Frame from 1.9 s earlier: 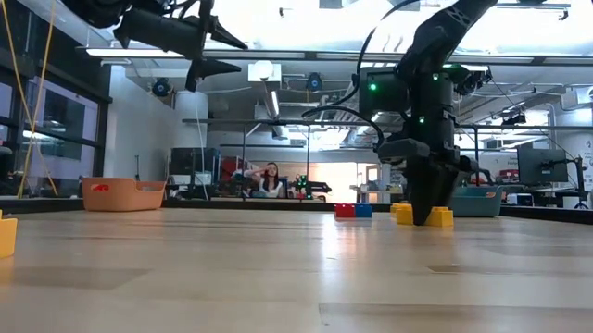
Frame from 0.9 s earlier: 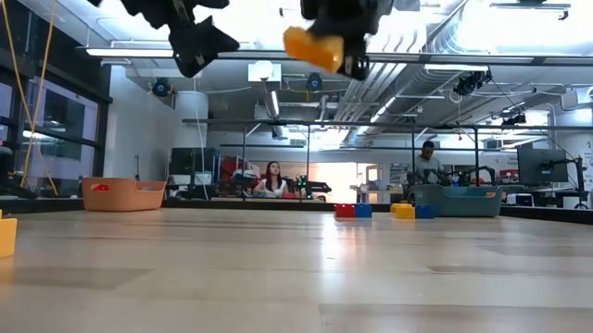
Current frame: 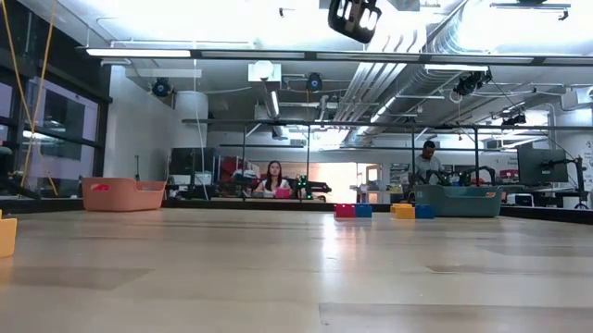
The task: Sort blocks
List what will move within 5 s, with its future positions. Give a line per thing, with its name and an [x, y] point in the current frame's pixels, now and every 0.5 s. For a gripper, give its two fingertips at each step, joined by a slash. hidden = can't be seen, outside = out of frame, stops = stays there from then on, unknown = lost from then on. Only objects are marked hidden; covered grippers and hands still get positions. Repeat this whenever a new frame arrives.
robot's left gripper: outside outside outside outside outside outside outside outside outside [25, 119]/[25, 118] outside
robot's right gripper: outside outside outside outside/[307, 5] outside/[313, 20] [393, 12]/[378, 39] [479, 8]/[453, 36] [585, 40]/[550, 58] outside outside outside

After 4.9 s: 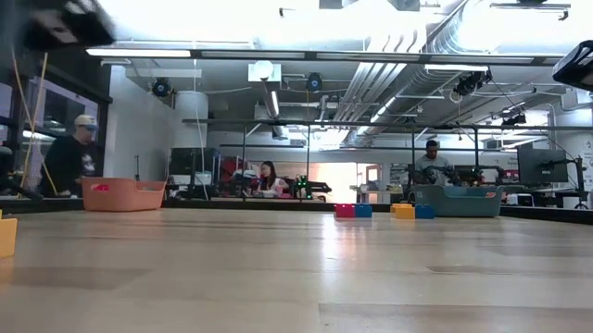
yellow brick: [4, 236] [4, 236] [21, 235] [97, 231] [122, 220] [122, 220] [122, 220] [122, 220] [121, 220] hidden hidden
robot's left gripper: outside outside outside [114, 227]/[114, 227] [190, 113]/[190, 113] [145, 121]/[145, 121] [129, 156]/[100, 152] [155, 200]/[97, 203] [148, 229]/[91, 235] [116, 216]/[95, 215] [12, 86]/outside
robot's right gripper: outside outside outside outside [555, 71]/[555, 71] [538, 26]/[538, 26] outside outside outside outside outside

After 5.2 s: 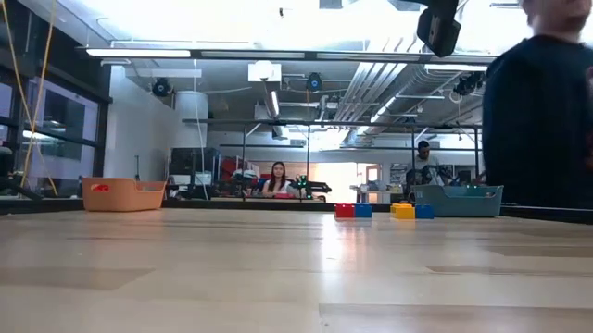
robot's left gripper: outside outside outside [222, 71]/[214, 43] [277, 57]/[270, 23] [279, 52]/[273, 15] [276, 51]/[272, 11] [272, 48]/[266, 5] [276, 51]/[267, 14] [276, 51]/[266, 13] [277, 61]/[276, 26]
robot's right gripper: outside [364, 2]/[364, 2] outside outside outside outside outside [491, 140]/[491, 140] [574, 149]/[576, 150] [591, 200]/outside outside

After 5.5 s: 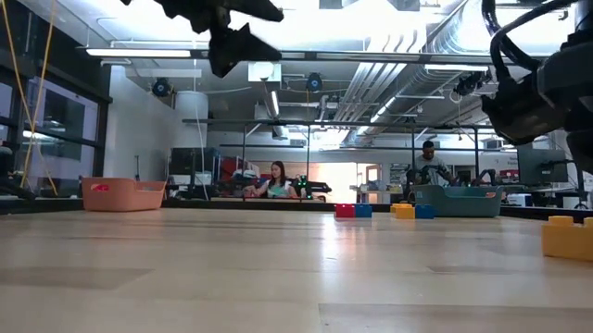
yellow brick: [580, 240] hidden hidden hidden hidden [208, 27] [15, 37] hidden hidden hidden hidden
robot's left gripper: [281, 57]/[282, 22] outside outside outside outside [214, 23]/[205, 25] outside outside outside [205, 32]/outside [239, 82]/[243, 55]
robot's right gripper: outside outside outside outside outside outside outside/[297, 15] outside/[304, 27] [320, 42]/[330, 64] [382, 123]/[394, 123] [403, 179]/[403, 179]

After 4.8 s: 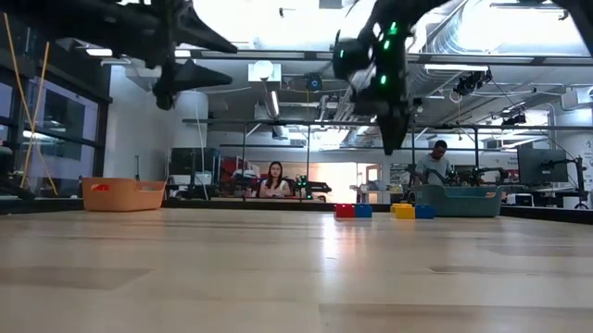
yellow brick: [402, 211] [404, 211] [413, 212] [410, 216] [384, 224] [366, 229] [365, 229] [365, 229] [364, 210] [360, 114] [358, 24]
robot's left gripper: [233, 79]/[237, 53] [238, 92]/[245, 68] [237, 94]/[245, 71] [238, 93]/[245, 70] [239, 91]/[244, 69] [239, 90]/[245, 65] outside [150, 14]/[149, 12] [153, 19]/[153, 19] [198, 1]/[195, 0] outside
robot's right gripper: [397, 151]/[398, 150] [404, 190]/[404, 190] [412, 201]/[412, 201] [401, 204]/[401, 204] [386, 190]/[386, 190] [414, 96]/[414, 96] [377, 142]/[360, 148] [387, 203]/[353, 202] [387, 237]/[365, 234] [371, 154]/[371, 154] [369, 30]/[369, 30]

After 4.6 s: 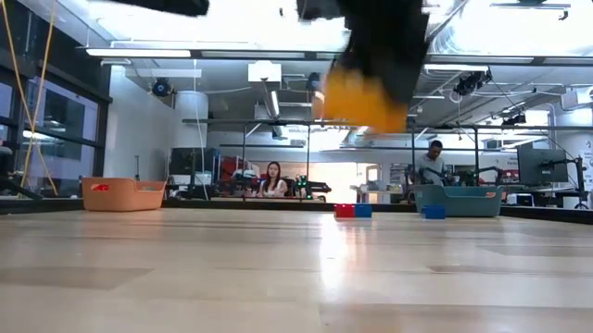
yellow brick: [359, 101] [358, 12] hidden hidden [214, 27] hidden hidden hidden hidden hidden hidden
robot's left gripper: [209, 14]/[204, 15] outside outside outside outside [86, 90]/[71, 88] outside outside outside [213, 35]/[218, 14] [298, 32]/[301, 5]
robot's right gripper: [374, 125]/[373, 125] [363, 19]/[362, 19] outside outside outside outside/[304, 22] [292, 18]/[294, 43] [292, 19]/[294, 44] [306, 12]/[306, 41] [526, 134]/[515, 142] outside

